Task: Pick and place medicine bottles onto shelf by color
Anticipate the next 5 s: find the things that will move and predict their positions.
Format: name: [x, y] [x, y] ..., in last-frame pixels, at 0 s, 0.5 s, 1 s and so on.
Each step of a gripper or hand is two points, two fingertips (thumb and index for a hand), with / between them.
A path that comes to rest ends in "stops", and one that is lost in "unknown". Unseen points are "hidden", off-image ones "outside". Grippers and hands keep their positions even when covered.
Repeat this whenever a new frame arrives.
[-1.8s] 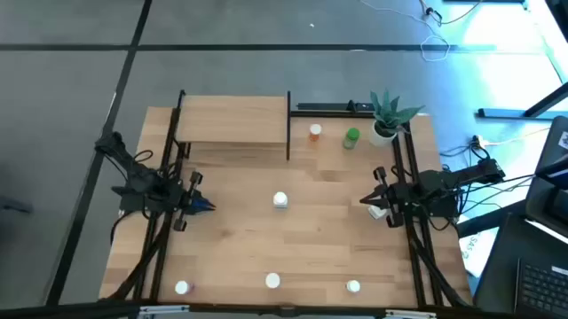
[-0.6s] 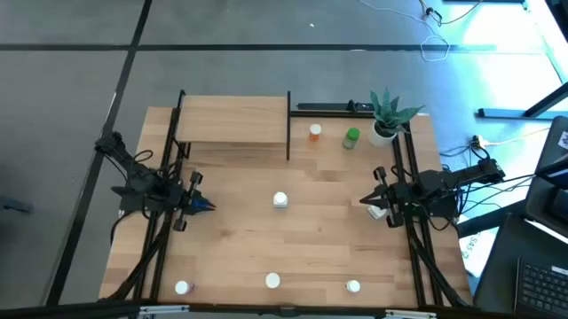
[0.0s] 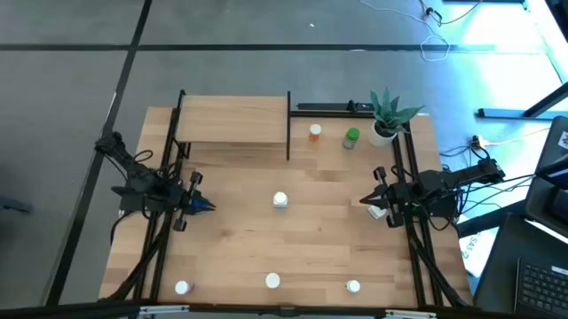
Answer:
human hand on the left: outside outside outside outside outside outside outside outside outside [97, 19]/[98, 24] [182, 15]/[179, 22]
robot's left gripper: [215, 208]/[214, 210] [213, 205]/[212, 207] [210, 201]/[209, 203] [213, 204]/[212, 206] [201, 210]/[202, 211] [203, 209]/[204, 210] [204, 208]/[204, 209] [196, 209]/[196, 210] stops
robot's right gripper: [360, 202]/[360, 201] [360, 202]/[360, 201] [360, 202]/[360, 201] [360, 202]/[360, 201] [366, 214]/[366, 213] [368, 217]/[368, 217] [361, 203]/[360, 203] [354, 205]/[354, 204] stops

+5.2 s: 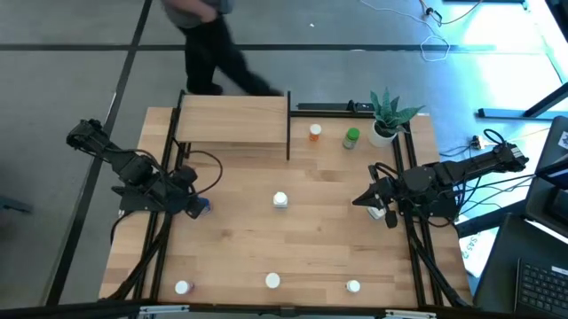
blue-capped medicine bottle: [201, 206] [201, 206] hidden [201, 206] [201, 206] [201, 206] [201, 206] [201, 206] [201, 206] [205, 206] [209, 193]
human hand on the left: [216, 14]/[212, 21] [294, 16]/[290, 23] [326, 13]/[321, 20] [305, 6]/[301, 10] [265, 12]/[264, 19] outside outside outside outside outside outside
human hand on the right: outside outside outside [404, 25]/[408, 31] outside [313, 43]/[319, 49] [265, 96]/[270, 101] [140, 84]/[139, 89] [102, 102]/[104, 105] [107, 156]/[114, 155] [79, 200]/[85, 197]
robot's left gripper: [196, 201]/[200, 204] [196, 198]/[204, 210] [196, 196]/[207, 208] [194, 195]/[205, 208] [195, 196]/[205, 210] [195, 197]/[205, 210] [196, 199]/[206, 213] [197, 200]/[206, 212] [198, 201]/[204, 210] [205, 202]/[212, 210] [210, 193]/[216, 201]

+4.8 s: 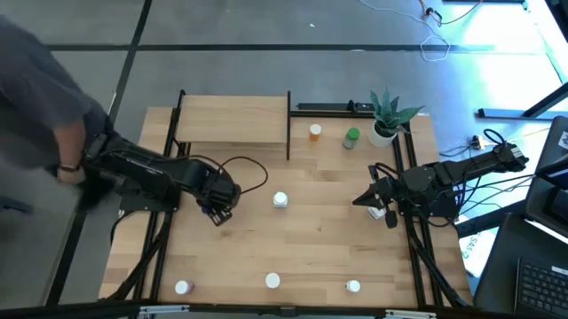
blue-capped medicine bottle: [209, 205] [209, 176] [209, 147] [205, 134] [201, 120] [199, 117] stops
human hand on the right: [78, 182]/[83, 179] [80, 226]/[87, 223] [83, 271]/[90, 267] outside outside outside outside outside outside outside outside
robot's left gripper: [212, 200]/[218, 209] [209, 175]/[217, 183] [210, 141]/[219, 147] [198, 119]/[208, 123] [198, 113]/[207, 117] [191, 109]/[201, 113] stops
robot's right gripper: [353, 204]/[352, 203] [353, 204]/[352, 203] [349, 190]/[349, 189] [349, 180]/[349, 179] [349, 180]/[349, 179] [351, 170]/[351, 170] stops

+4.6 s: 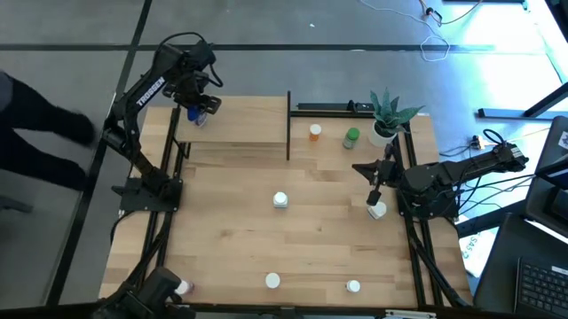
robot's left gripper: [192, 109]/[202, 113] [193, 109]/[203, 113] [191, 107]/[204, 114] [190, 96]/[203, 104] [206, 97]/[219, 107] [218, 126]/[230, 138] [209, 132]/[219, 145] [206, 127]/[214, 137] [206, 128]/[207, 130] [203, 125]/[203, 125] [199, 123]/[199, 123]

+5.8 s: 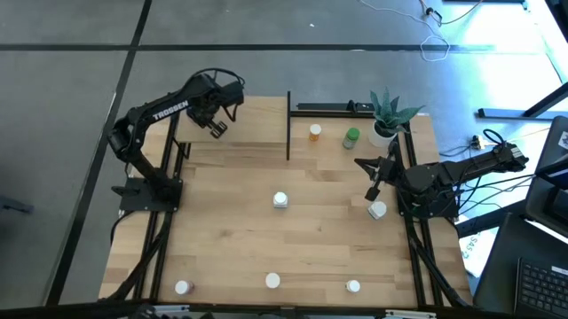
robot's left gripper: [194, 119]/[194, 119] [195, 121]/[195, 121] [196, 118]/[196, 118] [198, 115]/[198, 115] [195, 112]/[195, 112] [195, 110]/[195, 110] [194, 108]/[194, 108] [194, 106]/[194, 106] [201, 108]/[201, 108] [226, 129]/[226, 129] [226, 168]/[226, 168]

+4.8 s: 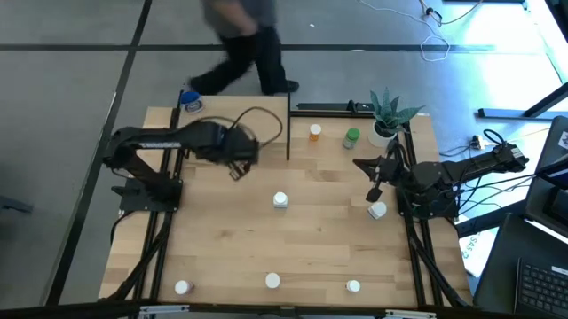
human hand on the left: [256, 27]/[252, 34] [301, 21]/[296, 28] [306, 27]/[299, 34] outside outside outside outside outside outside outside outside
robot's left gripper: [227, 152]/[227, 152] [223, 188]/[223, 188] [219, 202]/[219, 202] [219, 202]/[219, 202] [218, 205]/[218, 205] [217, 205]/[217, 205] [219, 203]/[219, 203] [223, 191]/[223, 191] [225, 192]/[225, 192] [228, 195]/[228, 195] [230, 196]/[230, 196]
robot's right gripper: [353, 161]/[353, 160] [349, 177]/[349, 177] [342, 194]/[342, 194] [333, 199]/[333, 192] [321, 203]/[321, 189] [303, 210]/[303, 196] [291, 209]/[290, 196] stops

